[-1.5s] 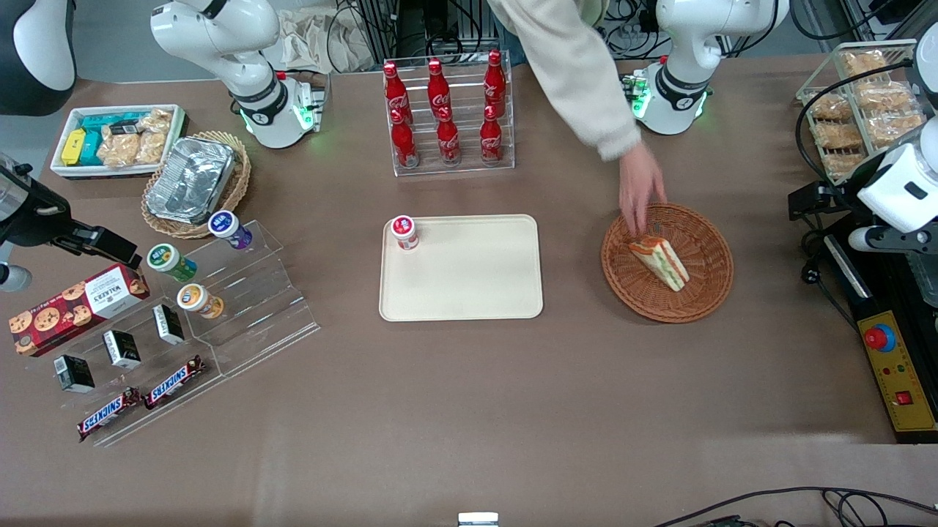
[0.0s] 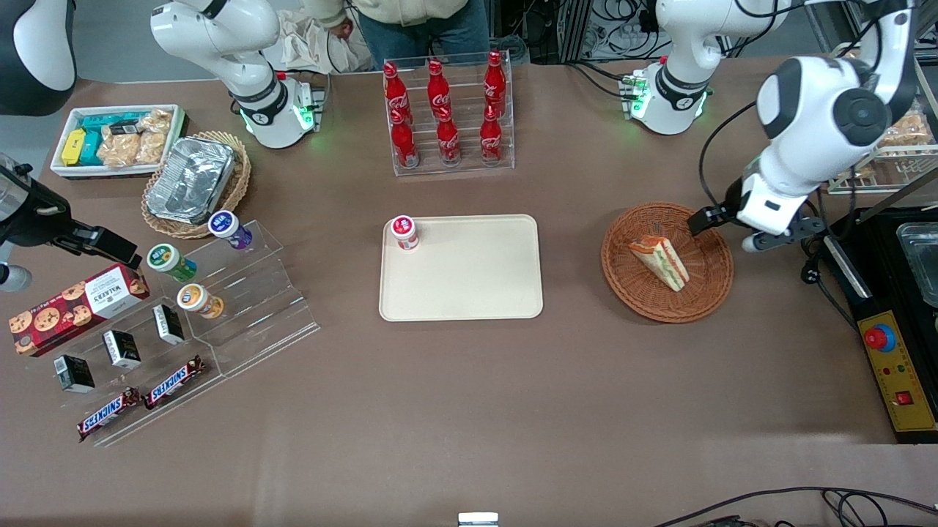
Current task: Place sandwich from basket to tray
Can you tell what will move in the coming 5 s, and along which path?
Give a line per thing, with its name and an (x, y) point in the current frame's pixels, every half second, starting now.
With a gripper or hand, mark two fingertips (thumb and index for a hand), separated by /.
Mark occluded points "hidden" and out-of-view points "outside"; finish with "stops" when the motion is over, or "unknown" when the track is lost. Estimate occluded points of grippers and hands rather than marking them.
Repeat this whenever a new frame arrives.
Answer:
wrapped triangular sandwich: (661, 262) (661, 262) (661, 262) (663, 261) (667, 259) (671, 257) (694, 247) (735, 229) (741, 227) (680, 229) (612, 238)
human hand: (350, 31)/(343, 40) (389, 33)/(382, 41) (427, 34)/(421, 43) (442, 36)/(436, 45) (439, 37)/(432, 46) (435, 38)/(428, 48) (424, 37)/(417, 48) (405, 35)/(398, 47) (388, 20)/(380, 29) (423, 32)/(416, 42) (495, 37)/(487, 48)
gripper: (694, 233)/(734, 220) (668, 260)/(699, 236) (658, 273)/(686, 248) (652, 275)/(679, 250) (637, 272)/(661, 251) (652, 265)/(660, 258) (688, 252)/(696, 246) (728, 219)/(738, 214) (734, 217)/(744, 213) (674, 209)/(685, 207) (602, 214)/(613, 213)

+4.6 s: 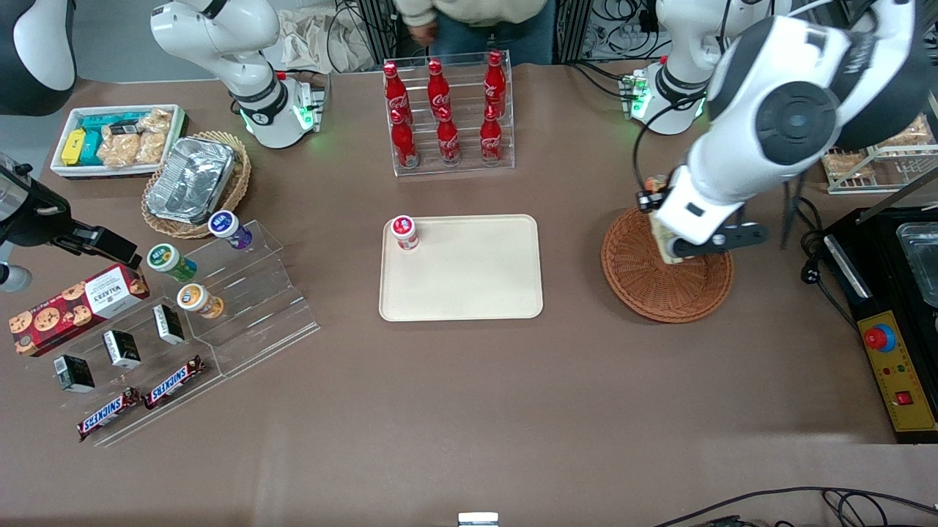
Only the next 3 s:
wrapped triangular sandwich: (664, 230) (598, 240) (550, 254) (520, 267) (513, 273) (514, 285) (514, 287)
human hand: (434, 37)/(427, 47) (511, 37)/(504, 48) (508, 29)/(500, 40) (443, 27)/(435, 38) (380, 42)/(373, 53) (376, 44)/(370, 55) (383, 50)/(375, 62)
gripper: (659, 209)/(670, 206) (586, 217)/(597, 216) (541, 233)/(551, 233) (509, 247)/(517, 248) (504, 249)/(512, 250) (505, 262)/(520, 263) (533, 271)/(576, 270)

